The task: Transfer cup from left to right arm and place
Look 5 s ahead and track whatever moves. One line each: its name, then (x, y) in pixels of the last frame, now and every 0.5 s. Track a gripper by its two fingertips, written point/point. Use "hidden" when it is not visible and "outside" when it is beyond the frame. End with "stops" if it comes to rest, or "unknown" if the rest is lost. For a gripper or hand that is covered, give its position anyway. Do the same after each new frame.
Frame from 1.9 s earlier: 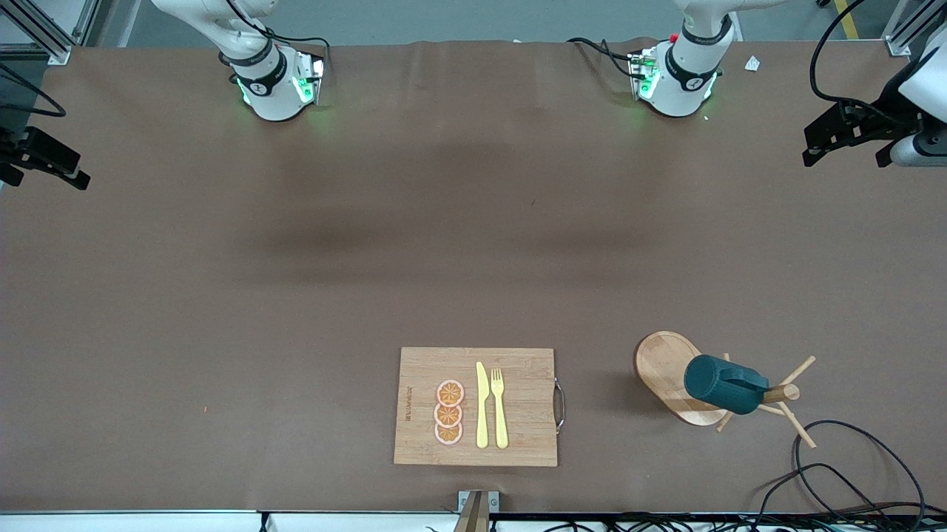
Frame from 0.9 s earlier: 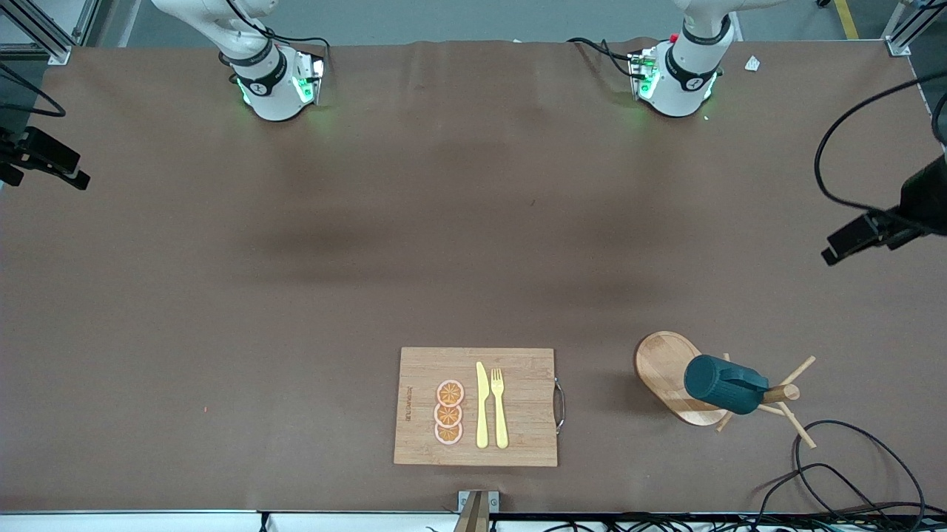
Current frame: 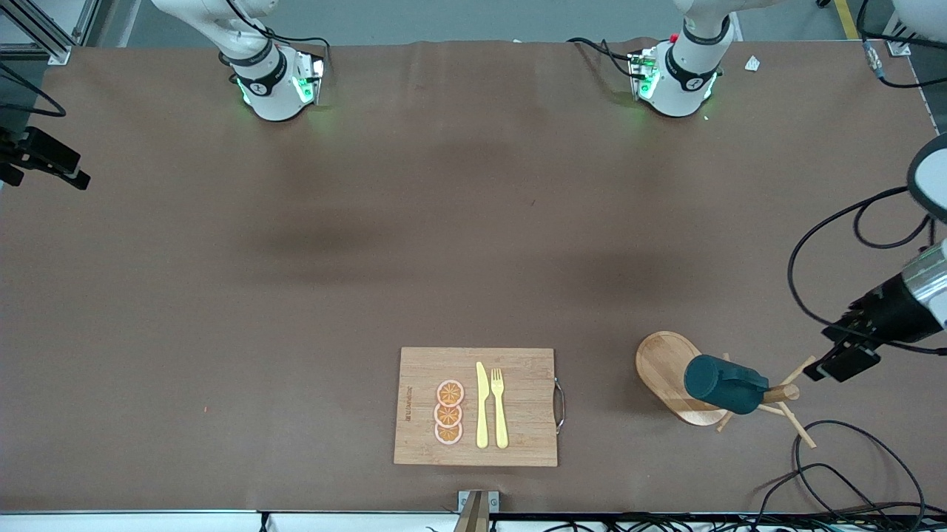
dark teal cup: (725, 384) (725, 384) (725, 384) (725, 384) (724, 385) (724, 386) (724, 389) (707, 383) (667, 365) (587, 326) (510, 289)
robot's left gripper: (808, 376)/(823, 339) (766, 395)/(774, 353) (753, 393)/(760, 358) (752, 390)/(757, 364) (750, 389)/(754, 366) (750, 386)/(752, 369) (750, 383)/(752, 373) (746, 381)/(746, 371) (693, 358)/(693, 347) (587, 310)/(593, 302) (511, 270)/(520, 264)

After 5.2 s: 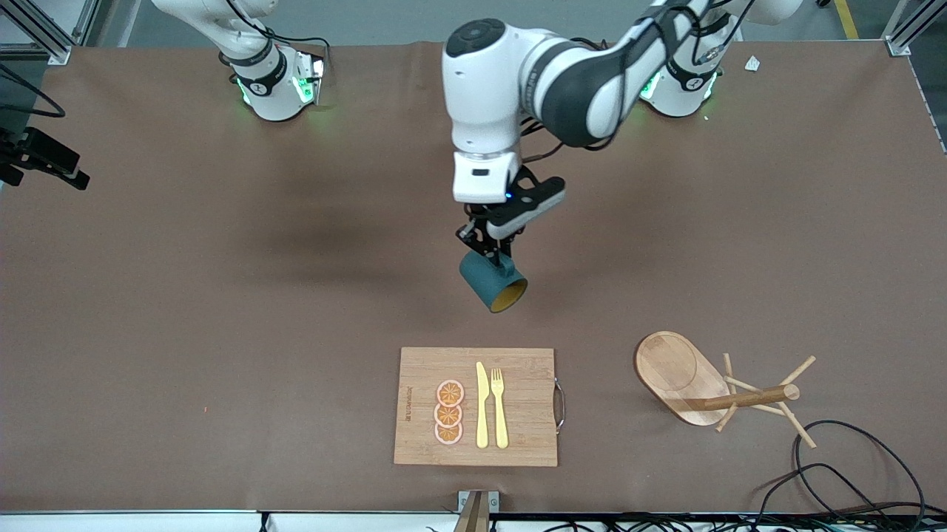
dark teal cup: (493, 281) (462, 274) (443, 277) (429, 286) (416, 294) (408, 297) (410, 289) stops
robot's left gripper: (493, 262)/(503, 256) (458, 252)/(467, 248) (437, 254)/(446, 250) (420, 258)/(430, 256) (406, 267)/(416, 267) (411, 274)/(420, 275) (416, 267)/(424, 268) (412, 256)/(438, 258) (406, 207)/(443, 199) (440, 192)/(474, 166) (567, 277)/(600, 238)
robot's right gripper: (22, 180)/(84, 184) (22, 180)/(84, 184) (22, 180)/(83, 184) (21, 180)/(83, 184) (21, 180)/(82, 184) (20, 180)/(82, 184) (22, 180)/(83, 184) (22, 180)/(83, 184) (21, 181)/(82, 185) (82, 214)/(138, 215) (189, 267)/(237, 261)

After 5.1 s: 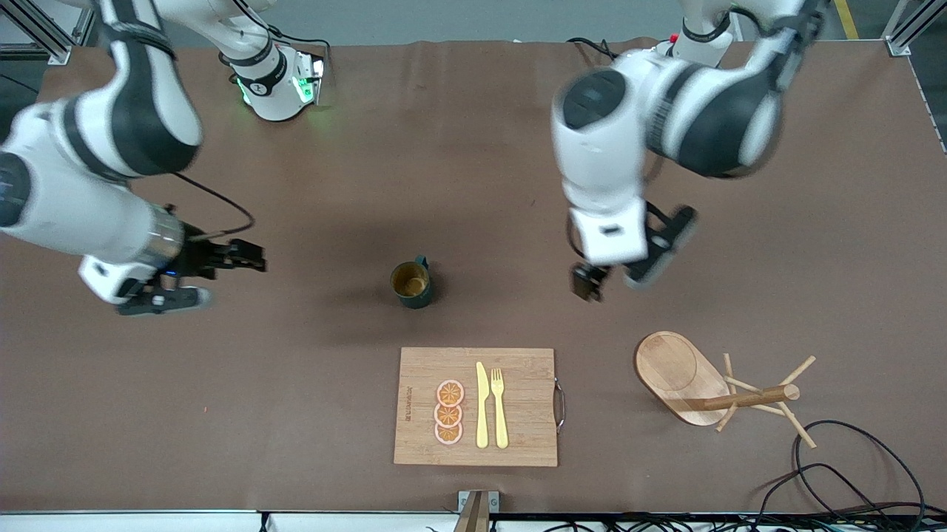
dark teal cup: (413, 284) (413, 284) (413, 284) (413, 284) (398, 290) (332, 313) (265, 337) (233, 347) (221, 350) stops
robot's left gripper: (595, 295)/(629, 256) (733, 338)/(771, 301) (800, 329)/(846, 298) (860, 302)/(914, 281) (862, 243)/(924, 230) (837, 198)/(897, 188) (803, 187)/(864, 182) (791, 187)/(852, 182) stops
robot's right gripper: (214, 273)/(261, 266) (333, 270)/(378, 270) (404, 271)/(444, 278) (409, 284)/(438, 289) (419, 290)/(420, 291) (364, 308)/(366, 308) (284, 332)/(286, 331) (224, 340)/(225, 338) (222, 341)/(225, 338) (204, 357)/(229, 335) (138, 338)/(188, 317)

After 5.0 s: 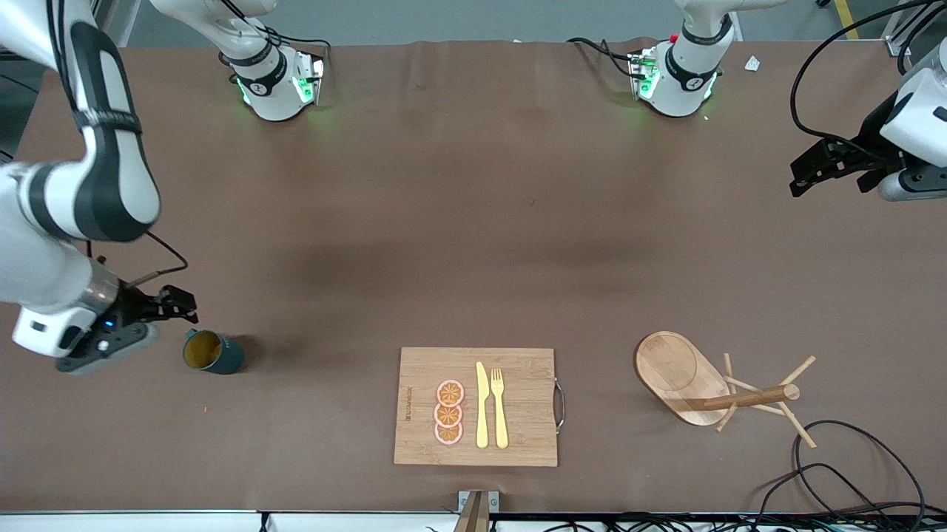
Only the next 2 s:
robot's right gripper: (144, 341)/(192, 319) (92, 284)/(149, 276) (65, 243)/(120, 247) (40, 218)/(98, 222) (33, 209)/(92, 213)

